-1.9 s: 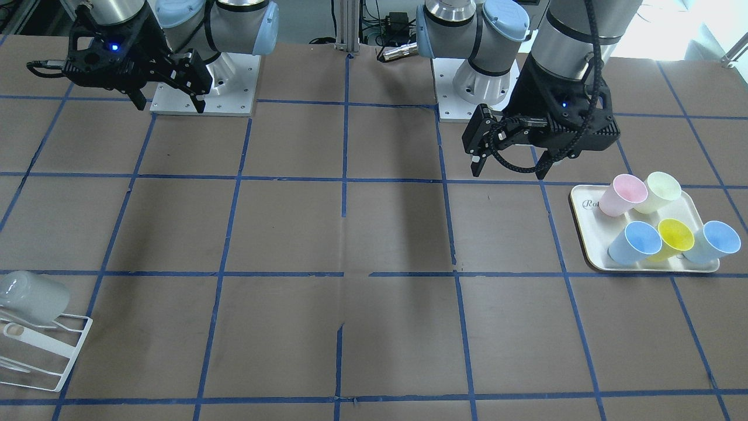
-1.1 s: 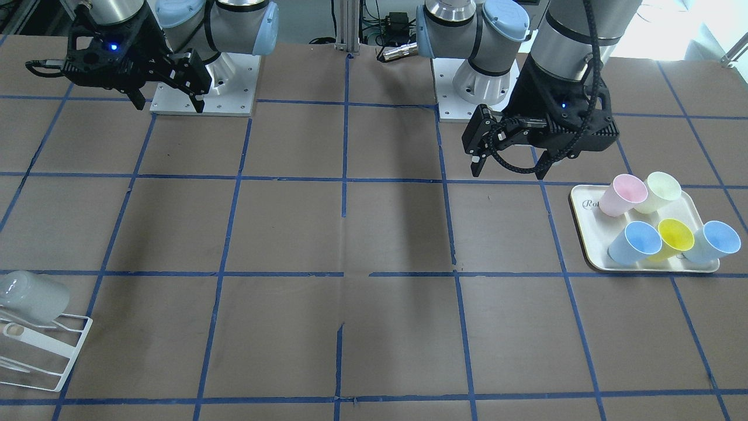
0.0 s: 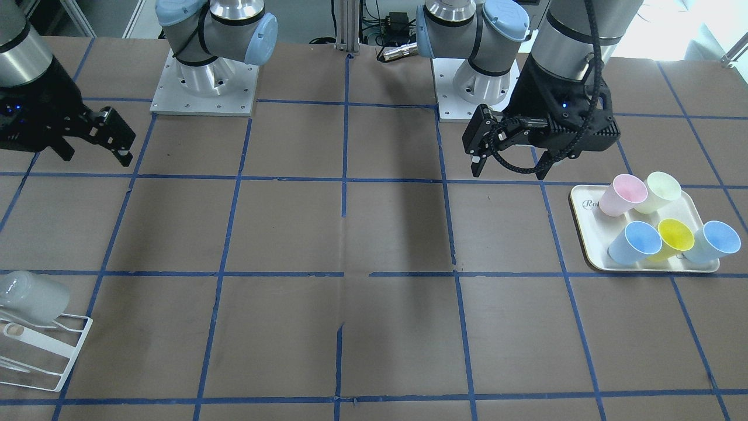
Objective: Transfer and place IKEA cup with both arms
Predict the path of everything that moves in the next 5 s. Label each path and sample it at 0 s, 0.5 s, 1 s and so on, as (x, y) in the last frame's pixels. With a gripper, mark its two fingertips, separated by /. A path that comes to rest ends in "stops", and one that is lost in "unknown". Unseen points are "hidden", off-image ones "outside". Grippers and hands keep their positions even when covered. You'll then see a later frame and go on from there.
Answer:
pale grey plastic cup: (33, 297) (33, 297) (33, 297) (33, 297) (33, 297) (33, 297) (33, 297) (33, 297) (29, 295) (31, 266) (34, 228)
robot's right gripper: (115, 170)/(61, 165) (76, 211)/(20, 209) (42, 247)/outside (42, 268)/outside (48, 276)/outside (49, 286)/outside (50, 289)/(1, 290) (46, 290)/(8, 291) (41, 288)/(3, 288) (24, 284)/outside (8, 255)/outside

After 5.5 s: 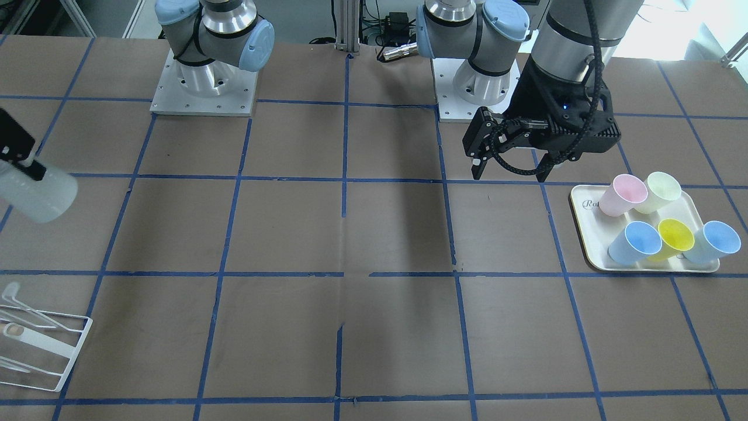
pale grey plastic cup: (37, 191) (112, 168) (187, 145) (235, 123) (277, 100) (310, 79) (323, 64) stops
robot's left gripper: (532, 176)/(477, 174) (531, 177)/(479, 174) (459, 156)/(421, 134) (406, 120)/(393, 66) (383, 107)/(389, 38) (364, 104)/(368, 40) (347, 84)/(348, 17) (344, 68)/outside (341, 61)/outside (337, 56)/(336, 5) (338, 64)/(334, 24)
robot's right gripper: (39, 176)/outside (119, 129)/(92, 149) (219, 115)/(206, 147) (261, 104)/(261, 133) (282, 75)/(288, 104) (293, 55)/(300, 86) (307, 45)/(313, 77) stops

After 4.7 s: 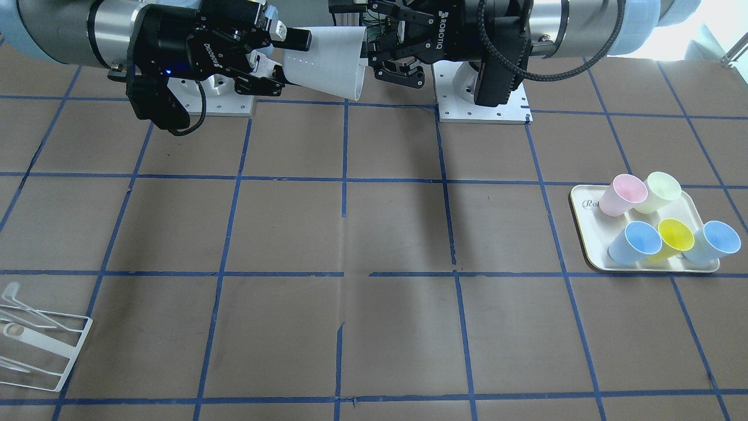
pale grey plastic cup: (325, 61) (324, 57) (325, 60) (327, 64) (354, 96) (392, 138) (430, 181) (520, 190) (629, 179) (694, 175) (716, 183)
robot's left gripper: (336, 52)/(334, 11) (339, 67)/(334, 27) (338, 61)/(333, 32) (334, 50)/(333, 44) (334, 46)/(334, 42) (347, 88)/(346, 85) (406, 175)/(404, 174) (499, 187)/(497, 187) (602, 176)/(600, 176) (685, 157)/(683, 157) (709, 166)/(707, 165)
robot's right gripper: (306, 45)/(313, 77) (307, 39)/(313, 72) (307, 37)/(313, 69) (306, 37)/(312, 71) (293, 36)/(302, 76) (258, 64)/(263, 96) (214, 89)/(206, 110) (175, 114)/(143, 118) (171, 124)/(124, 117) (187, 132)/(137, 124) (210, 131)/(158, 126)

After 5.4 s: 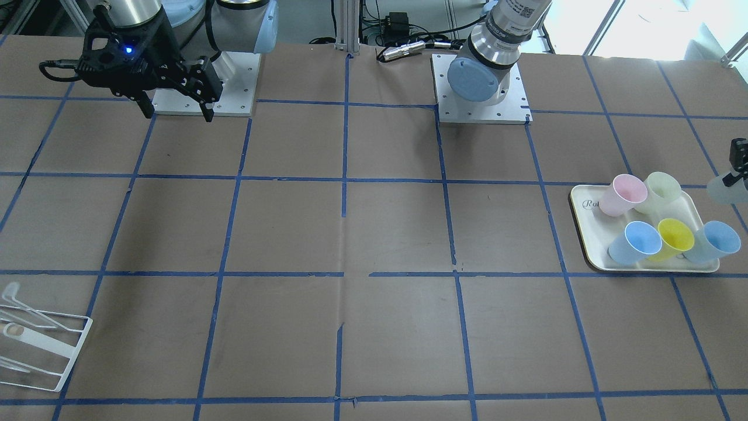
pale grey plastic cup: (732, 188) (721, 195) (710, 201) (705, 203) (698, 203) (691, 203) stops
robot's left gripper: (712, 177)/(710, 177) (699, 185)/(698, 185) (688, 192)/(687, 191) (678, 195)/(676, 194) (678, 198)/(670, 197) (708, 196)/(678, 190) (688, 198)/(650, 193) (614, 200)/(569, 200) (552, 184)/(500, 188) (535, 169)/(481, 169) (543, 169)/(488, 168)

